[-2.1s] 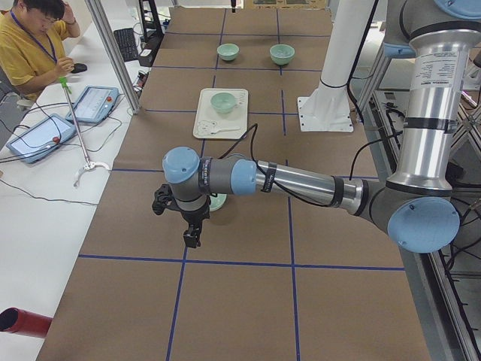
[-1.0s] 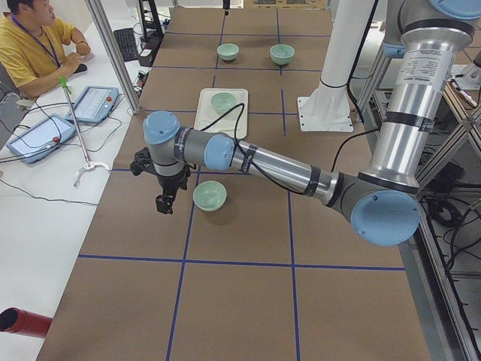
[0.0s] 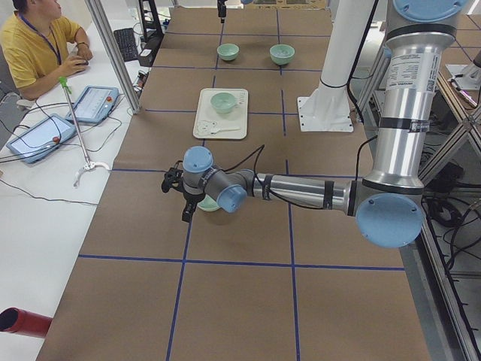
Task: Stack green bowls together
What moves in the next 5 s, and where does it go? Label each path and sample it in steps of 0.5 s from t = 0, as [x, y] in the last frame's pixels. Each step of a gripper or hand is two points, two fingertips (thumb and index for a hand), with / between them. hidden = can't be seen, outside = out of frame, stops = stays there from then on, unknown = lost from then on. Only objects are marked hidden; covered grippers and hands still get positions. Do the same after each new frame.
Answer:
green bowl: [210, 196] [204, 179] [199, 163] [193, 147] [206, 122] [219, 96] [224, 101] stops
left gripper: [185, 221]/[189, 222] [187, 200]/[190, 200] [189, 179]/[192, 179] [192, 158]/[194, 157] [206, 132]/[208, 130] [222, 105]/[223, 102] [227, 108]/[229, 106] stops
hand on the left: [82, 58]/[88, 62] [85, 58]/[92, 63] [89, 59]/[96, 63] stops

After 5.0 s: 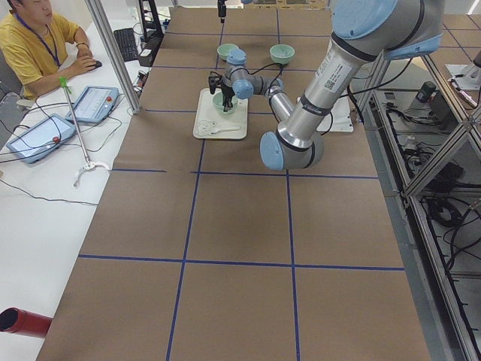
green bowl: [228, 52] [228, 52] [228, 52] [228, 52] [228, 52] [228, 52] [228, 53] [225, 54] [218, 59] [220, 76] [222, 88]
left gripper: [225, 111]/[232, 107] [200, 139]/[206, 138] [176, 167]/[181, 169] [179, 198]/[185, 199] [183, 229]/[189, 229] [185, 251]/[192, 251] [185, 251]/[192, 251] [186, 253]/[194, 253] [190, 257]/[199, 257] [195, 256]/[204, 256] [197, 255]/[206, 254]
right gripper: [222, 23]/[224, 23] [222, 25]/[224, 24] [222, 27]/[223, 27] [224, 35]/[225, 33] [227, 42]/[227, 40] [228, 48]/[228, 45] [227, 48]/[227, 45] [224, 49]/[224, 46] [218, 53]/[218, 51] [219, 70]/[220, 68] [222, 82]/[223, 79]

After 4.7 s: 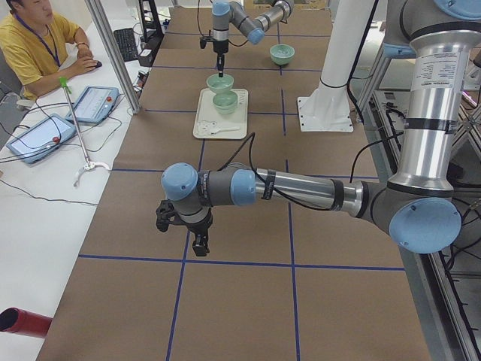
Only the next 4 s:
green bowl: [220, 83] [223, 92] [225, 98] stops
right gripper: [220, 77]/[221, 75] [224, 85]/[225, 83] [225, 90]/[226, 88] [223, 90]/[224, 87] [211, 59]/[212, 57] outside outside outside outside
hand on the left: [91, 58]/[98, 62] [91, 58]/[98, 62] [90, 57]/[97, 62] [87, 55]/[92, 59] [87, 55]/[92, 59] [86, 57]/[91, 61] [83, 58]/[88, 62] [80, 60]/[85, 64] [78, 60]/[83, 65]

